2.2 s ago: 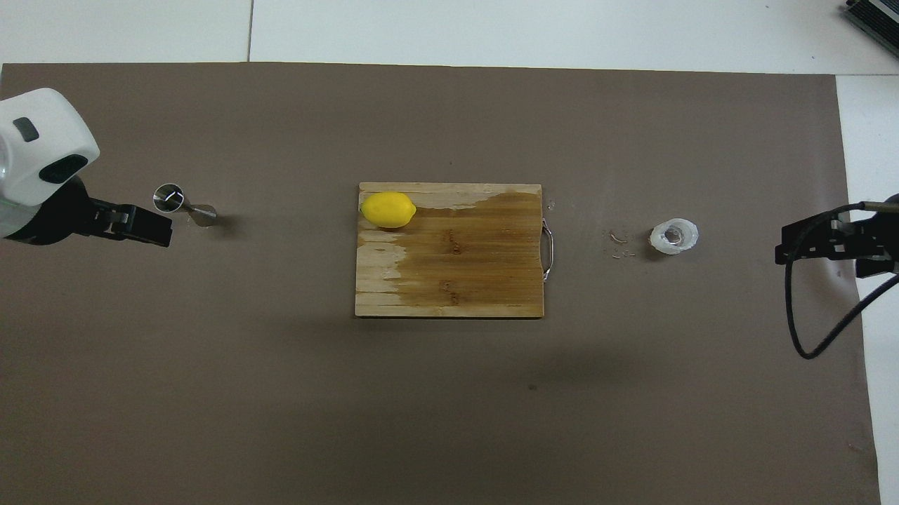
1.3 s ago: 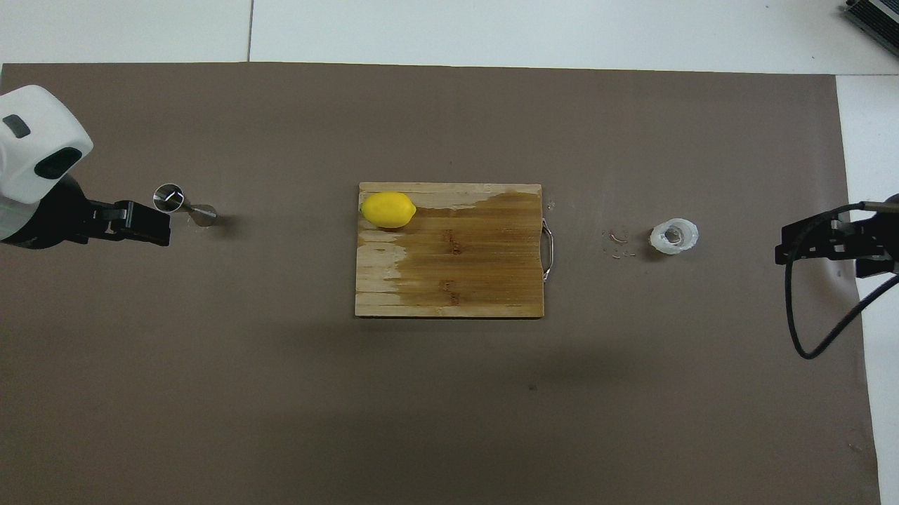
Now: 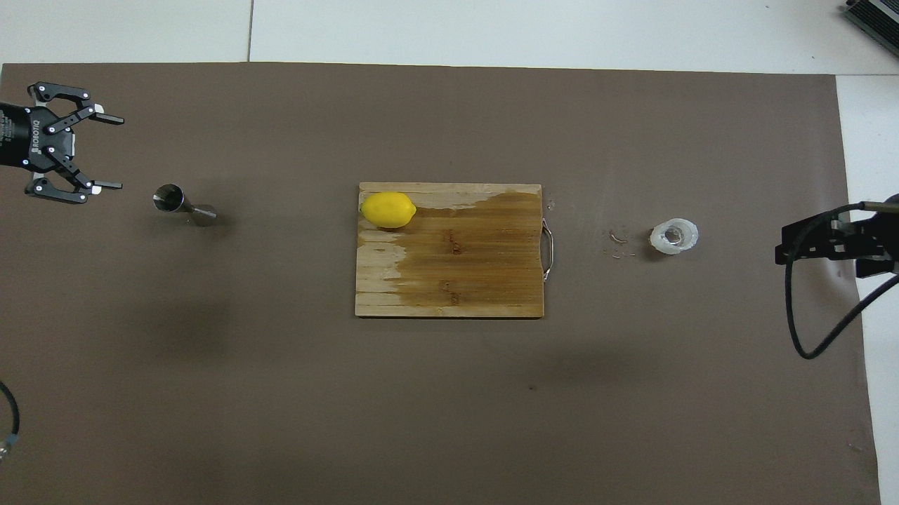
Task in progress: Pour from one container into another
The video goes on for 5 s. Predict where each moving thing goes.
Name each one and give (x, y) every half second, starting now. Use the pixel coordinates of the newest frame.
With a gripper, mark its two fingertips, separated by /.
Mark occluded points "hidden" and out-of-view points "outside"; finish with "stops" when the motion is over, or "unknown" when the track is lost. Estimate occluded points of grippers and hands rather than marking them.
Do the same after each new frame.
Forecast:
metal jigger: (184, 206) (184, 206) (184, 206) (184, 206) (184, 206) (184, 206) (190, 205) (211, 202) (302, 199) (402, 210) (452, 223)
robot's left gripper: (114, 121)/(113, 182) (110, 127)/(116, 180) (141, 153)/(147, 202) (165, 173)/(172, 221) (176, 178)/(184, 227) (190, 194)/(198, 234) (190, 199)/(193, 211) (219, 194)/(221, 207) (311, 195)/(312, 209) (423, 204)/(424, 218) (462, 220)/(463, 233)

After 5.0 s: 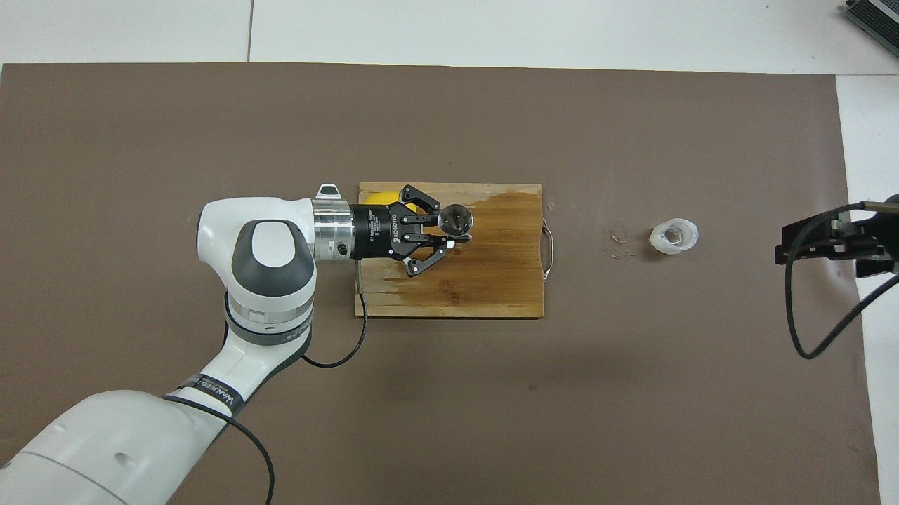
metal jigger: (457, 224) (461, 227) (465, 235) (469, 240) stops
robot's left gripper: (463, 220)/(465, 233) (465, 223)/(467, 236) (467, 229)/(469, 241) (473, 236)/(475, 248) (465, 230)/(469, 253) (440, 217)/(439, 269) (399, 214)/(381, 267) (321, 207)/(284, 248) (257, 231)/(200, 250) (177, 227)/(114, 229) (129, 216)/(53, 214)
robot's right gripper: (857, 268)/(781, 255) (857, 268)/(781, 255) (857, 268)/(781, 255) (857, 268)/(781, 255) (857, 268)/(781, 255) (857, 268)/(781, 255) (859, 270)/(783, 257) (862, 260)/(793, 274) (852, 235)/(817, 284) (790, 210)/(776, 263) (732, 198)/(722, 249)

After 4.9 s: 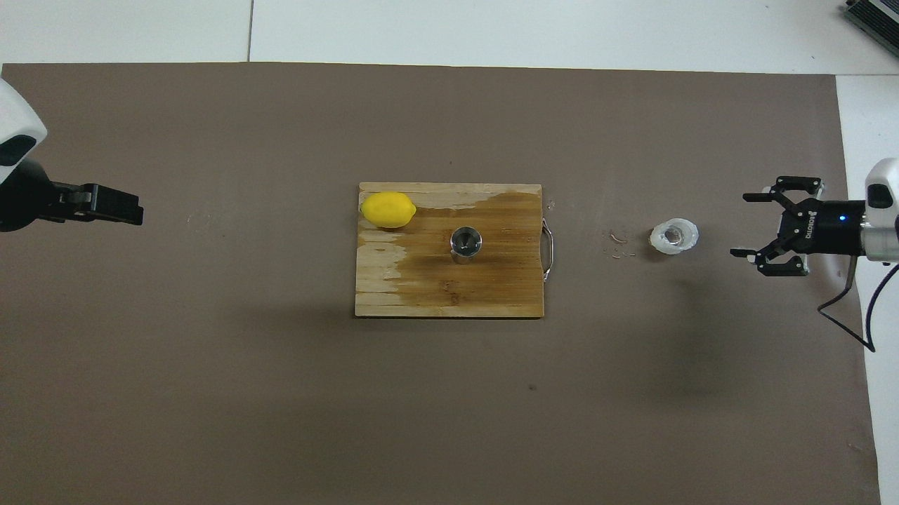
small clear glass: (673, 236) (673, 236) (673, 236) (673, 234) (659, 224) (622, 211) (575, 207) (528, 217) (510, 226) hidden (507, 224)
robot's left gripper: (134, 214)/(60, 213) (141, 238)/(65, 233) stops
robot's right gripper: (743, 199)/(732, 249) (695, 206)/(688, 253) (669, 210)/(665, 257) (659, 223)/(658, 247) (647, 215)/(647, 240) (611, 203)/(611, 230) (577, 199)/(576, 228) (528, 206)/(526, 236) (511, 211)/(513, 241) (497, 216)/(503, 245) (493, 214)/(500, 243)

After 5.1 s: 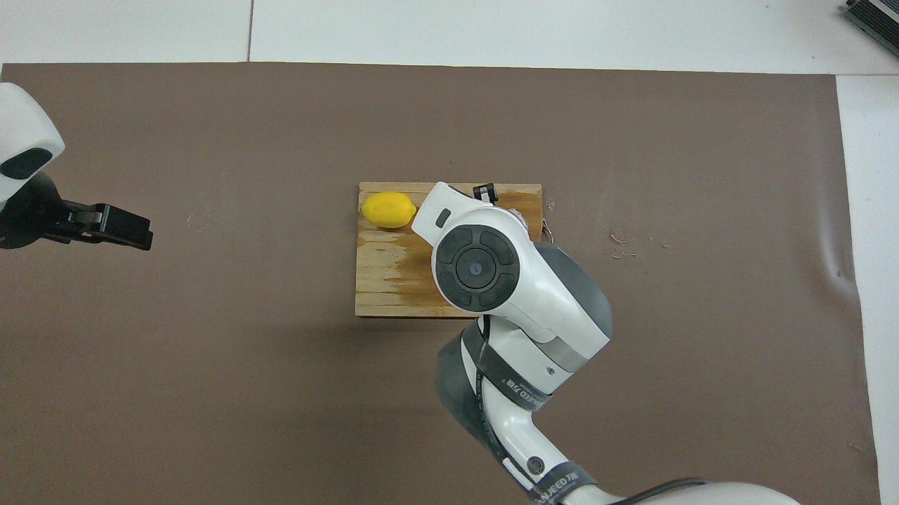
small clear glass: (507, 224) (505, 226) (502, 231) (504, 229) (506, 223) hidden (581, 200) (646, 220) (667, 239) (649, 242) (646, 236)
robot's right gripper: (494, 214)/(500, 243) (490, 215)/(497, 243) (489, 217)/(496, 246) (488, 216)/(494, 245) (494, 207)/(495, 237) (516, 190)/(514, 222) (577, 186)/(573, 216) (641, 208)/(637, 236) (651, 230)/(651, 256) (636, 222)/(638, 259) (650, 208)/(650, 260)

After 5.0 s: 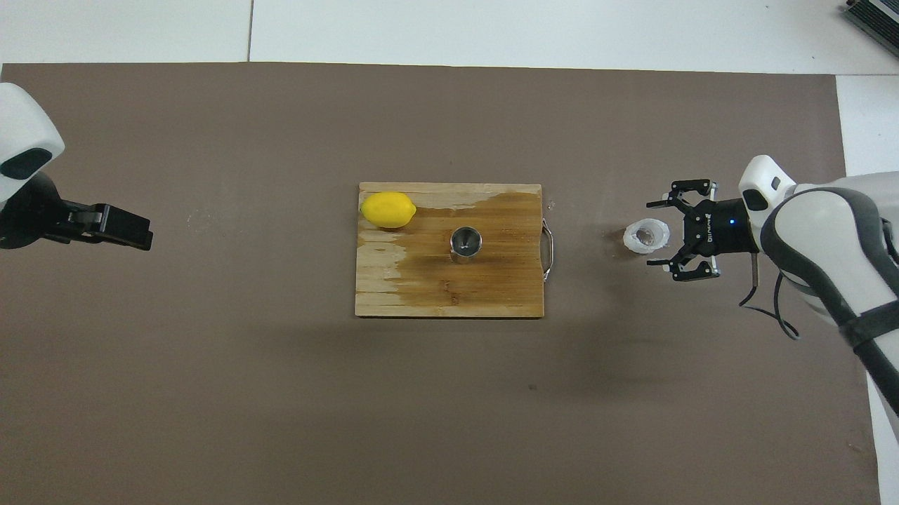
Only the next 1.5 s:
robot's right gripper: (648, 207)/(648, 260) (658, 219)/(647, 269) (685, 238)/(648, 274) (791, 263)/(725, 264)

